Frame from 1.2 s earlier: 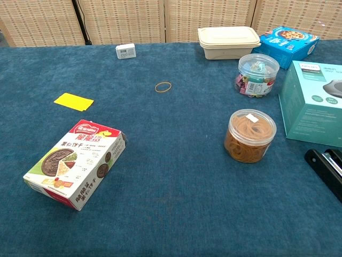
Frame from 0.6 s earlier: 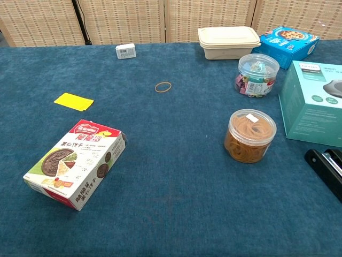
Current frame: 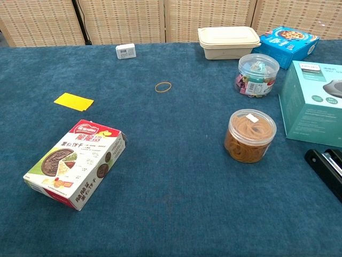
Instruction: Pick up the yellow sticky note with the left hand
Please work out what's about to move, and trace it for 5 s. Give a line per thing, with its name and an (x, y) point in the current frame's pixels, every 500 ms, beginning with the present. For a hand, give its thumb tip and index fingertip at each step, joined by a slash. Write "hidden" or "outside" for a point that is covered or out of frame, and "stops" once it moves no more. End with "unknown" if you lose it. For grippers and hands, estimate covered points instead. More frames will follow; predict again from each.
left robot hand: outside (25, 99)/(40, 54) (39, 100)/(53, 59) (47, 103)/(60, 64) (52, 104)/(64, 67) (56, 103)/(69, 68) (59, 102)/(71, 74) (59, 101)/(70, 86) (60, 100)/(72, 88) (62, 100)/(71, 92) (63, 98)/(69, 95)

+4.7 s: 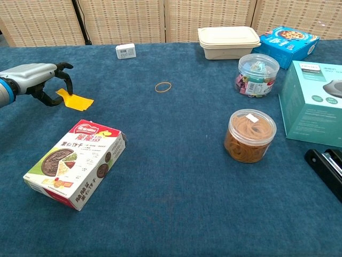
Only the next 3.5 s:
yellow sticky note: (74, 100) (75, 101) (75, 100) (83, 97) (90, 77) (66, 66) (5, 75) hidden
left robot hand: (62, 99)/(71, 94) (63, 97)/(68, 95) (65, 95)/(69, 94) (81, 90)/(85, 90) (87, 67)/(93, 66) (60, 51)/(65, 48) (0, 57)/(0, 54) outside

